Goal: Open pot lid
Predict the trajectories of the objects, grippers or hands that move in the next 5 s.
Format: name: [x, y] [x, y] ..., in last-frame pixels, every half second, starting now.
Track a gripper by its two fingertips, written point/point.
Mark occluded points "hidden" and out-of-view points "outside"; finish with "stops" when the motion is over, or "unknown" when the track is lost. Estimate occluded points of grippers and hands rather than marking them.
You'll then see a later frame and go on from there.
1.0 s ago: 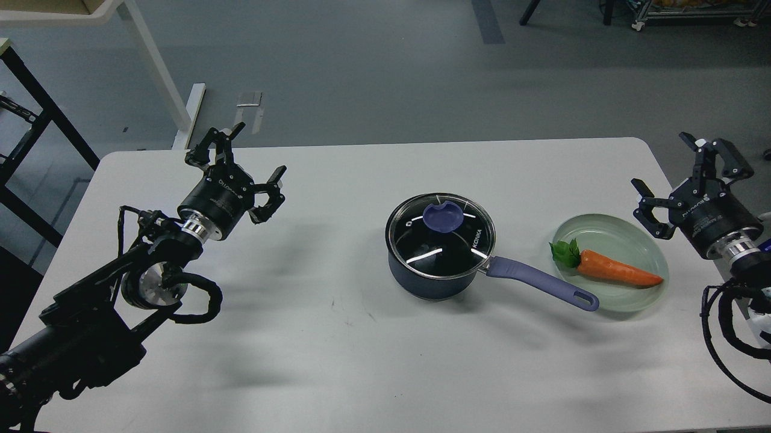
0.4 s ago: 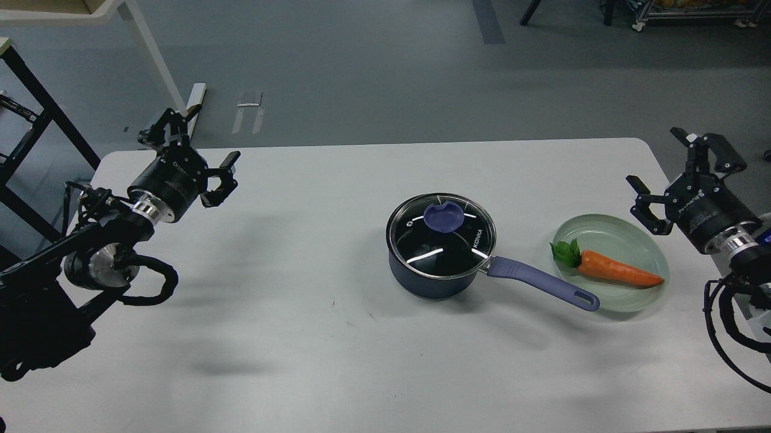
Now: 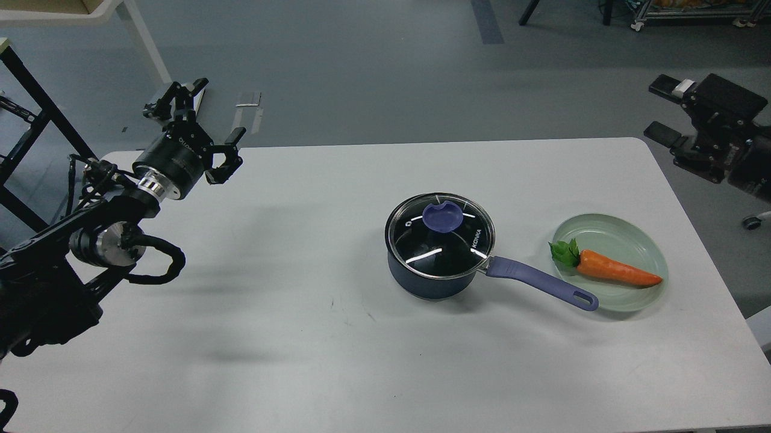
robot's left gripper: [199, 82]/[234, 126] [226, 70]/[261, 117] [234, 70]/[269, 117] [243, 72]/[276, 119] [244, 72]/[277, 119] [314, 87]/[316, 126] [445, 182]/[417, 145] [472, 223]/[449, 179] [463, 241]/[440, 200] [462, 232]/[447, 207] [462, 206]/[454, 192]
robot's right gripper: [656, 82]/[647, 127] [579, 263]/[608, 236] [554, 295]/[577, 258] [541, 308]/[557, 275] [539, 303]/[547, 285] stops

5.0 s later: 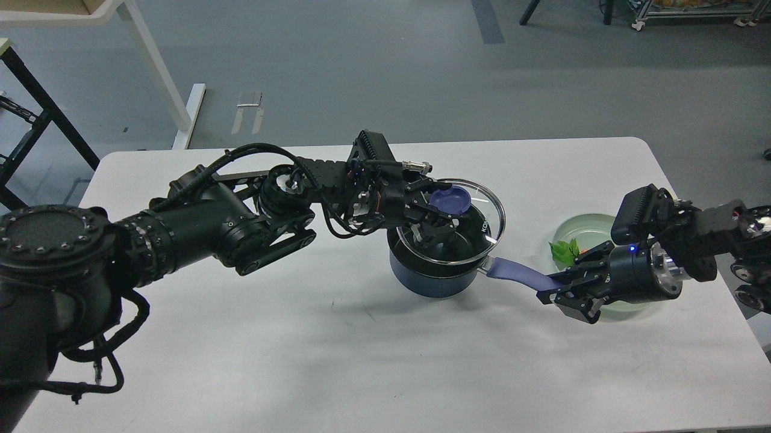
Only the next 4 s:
glass lid with blue knob: [451, 221] [315, 215] [228, 261] [215, 286] [212, 290] stops
robot's left gripper: [463, 212]/[455, 198] [332, 206]/[325, 191] [237, 251]/[227, 235] [222, 283]/[207, 262] [224, 283]/[197, 250] [235, 166]/[209, 183] [220, 38]/[232, 89] [203, 56]/[237, 104] [243, 140]/[276, 180]
robot's right gripper: [542, 298]/[549, 284] [546, 297]/[553, 282] [547, 296]/[554, 282] [551, 296]/[559, 282] [550, 296]/[558, 282] [541, 304]/[551, 285] [541, 251]/[568, 224] [636, 29]/[634, 75] [627, 92]/[599, 141]

